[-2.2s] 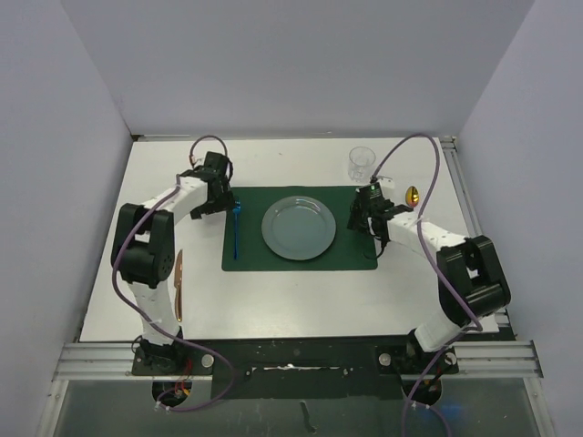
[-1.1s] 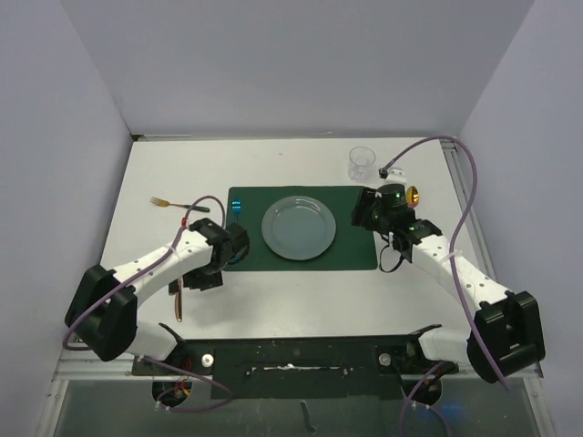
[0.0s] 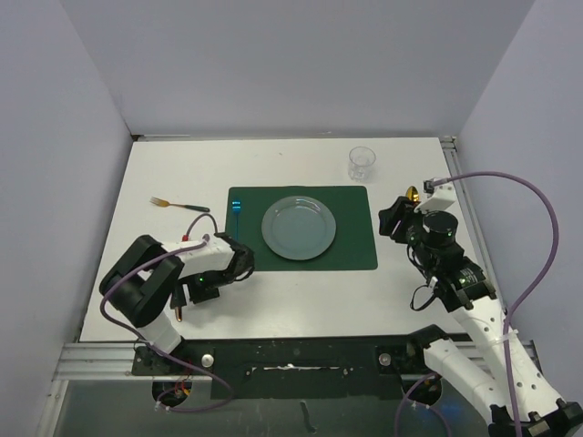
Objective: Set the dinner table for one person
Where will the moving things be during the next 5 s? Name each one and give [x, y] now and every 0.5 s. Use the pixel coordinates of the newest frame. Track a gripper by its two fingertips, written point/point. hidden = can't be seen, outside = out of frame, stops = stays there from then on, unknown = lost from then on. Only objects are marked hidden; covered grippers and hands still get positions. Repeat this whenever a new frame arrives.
robot's left gripper: [172, 307]/[193, 302] [198, 302]/[206, 298] [187, 257]/[197, 251] [158, 271]/[170, 269] [170, 278]/[180, 278] [198, 301]/[209, 299] [192, 262]/[200, 254] [154, 274]/[163, 264] [138, 270]/[149, 257] [130, 257]/[143, 244] [131, 248]/[144, 235]
robot's right gripper: [382, 212]/[400, 214] [388, 214]/[407, 216] [390, 215]/[409, 218] [390, 216]/[409, 219] [390, 216]/[408, 219] [391, 216]/[410, 219] [386, 218]/[404, 221] [355, 223]/[370, 223] [276, 250]/[289, 244] [215, 300]/[228, 287] [178, 329]/[188, 318]

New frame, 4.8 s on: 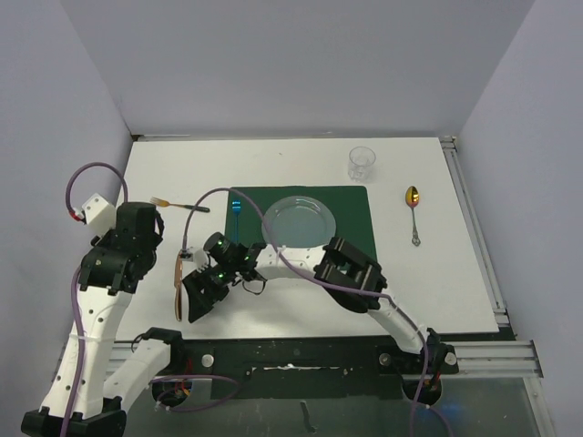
copper knife: [179, 285] [178, 283] [178, 281] [179, 267] [185, 248] [188, 245] stops
robot's left gripper: [131, 250]/[144, 237] [128, 247]/[142, 234] [129, 248]/[143, 235] [127, 249]/[140, 237] [130, 250]/[144, 238] [137, 246]/[161, 227] [144, 242]/[168, 225] [176, 249]/[201, 242] [174, 261]/[194, 259] [179, 268]/[198, 268] [191, 269]/[209, 264]
robot's right gripper: [190, 322]/[201, 310] [167, 335]/[174, 329] [164, 331]/[171, 322] [158, 318]/[166, 307] [164, 296]/[174, 284] [193, 291]/[207, 276] [221, 267]/[236, 255] [262, 210]/[283, 200] [279, 219]/[301, 208] [308, 211]/[330, 201] [311, 211]/[333, 201]

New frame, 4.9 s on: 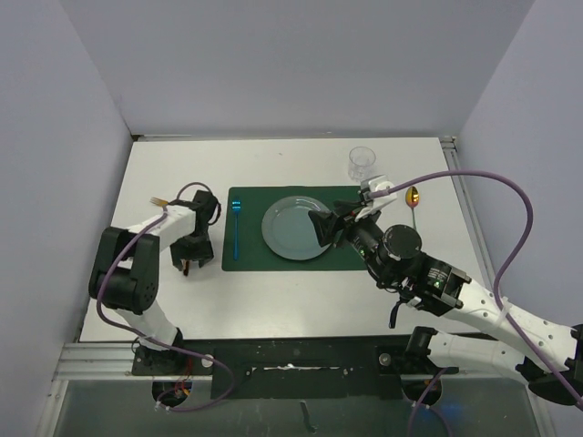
robot's left gripper: [183, 273]/[201, 270] [219, 238]/[230, 229] [186, 243]/[202, 236] [168, 257]/[186, 254] [173, 268]/[190, 265] [181, 258]/[192, 257] [188, 257]/[190, 257] [187, 255]/[189, 255] [181, 242]/[183, 242] [186, 254]/[190, 253] [188, 254]/[198, 251]
robot's right gripper: [311, 210]/[333, 201] [314, 208]/[337, 200] [308, 211]/[330, 202] [322, 206]/[344, 197] [313, 210]/[335, 200] [305, 211]/[327, 201] [314, 207]/[336, 198] stops

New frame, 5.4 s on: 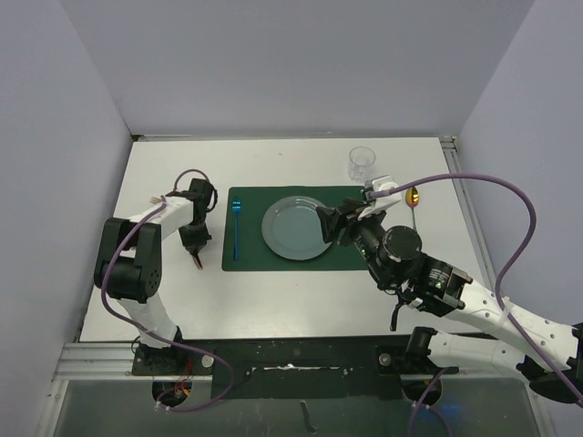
robot's left gripper: [194, 252]/[196, 252] [194, 251]/[196, 251] [194, 251]/[196, 251] [190, 247]/[192, 246] [192, 255]/[193, 254] [191, 255]/[201, 251] [185, 256]/[207, 246] [191, 245]/[202, 238] [196, 239]/[197, 238] [193, 243]/[195, 241] [187, 252]/[188, 250]

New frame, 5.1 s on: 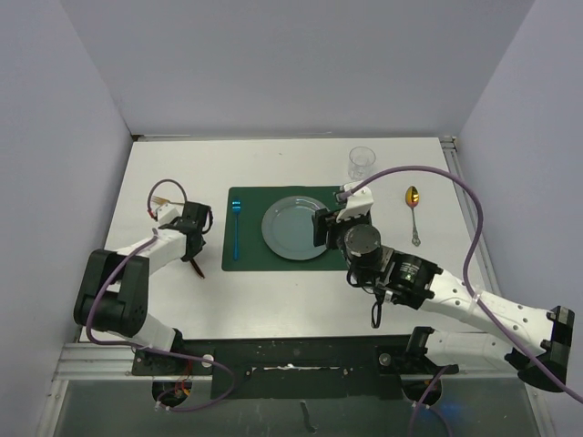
robot's left gripper: [186, 253]/[188, 252] [185, 256]/[187, 254] [183, 248]/[184, 247] [176, 241]/[177, 240] [154, 220]/[155, 219] [128, 227]/[144, 209] [125, 225]/[143, 207] [152, 228]/[172, 211] [161, 232]/[181, 217] [162, 232]/[183, 217] [166, 235]/[186, 220]
robot's right gripper: [314, 215]/[338, 209] [309, 218]/[332, 211] [290, 240]/[310, 233] [256, 263]/[273, 252] [226, 265]/[240, 255] [201, 257]/[213, 249] [205, 265]/[220, 254] [259, 194]/[282, 186] [328, 219]/[350, 217] [372, 210]/[393, 215] [405, 223]/[424, 230]

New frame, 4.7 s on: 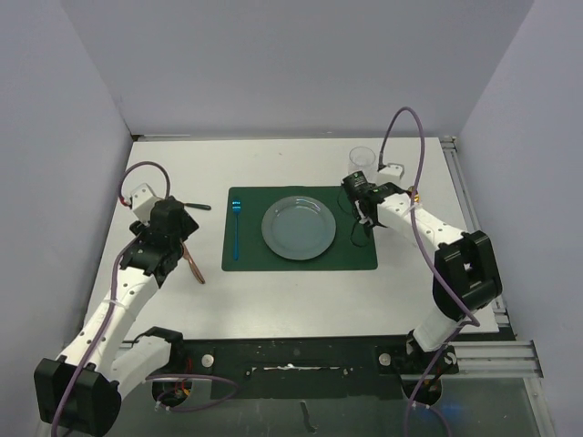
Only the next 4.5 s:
iridescent gold spoon: [414, 215] [414, 215] [414, 215] [415, 215] [419, 214] [413, 215] [407, 215] [402, 218] [398, 221] [397, 220]
robot's left gripper: [164, 234]/[184, 219] [166, 235]/[187, 221] [167, 235]/[187, 221] [168, 235]/[188, 221] [169, 235]/[189, 221] [171, 234]/[191, 220] [175, 232]/[194, 218] [178, 232]/[196, 219] stops
robot's right gripper: [382, 217]/[403, 222] [409, 226]/[428, 233] [412, 222]/[429, 231] [414, 218]/[429, 227] [415, 212]/[421, 215] [409, 209]/[411, 210] [409, 214]/[410, 215] [413, 200]/[415, 201] [398, 212]/[407, 218] [377, 213]/[391, 219]

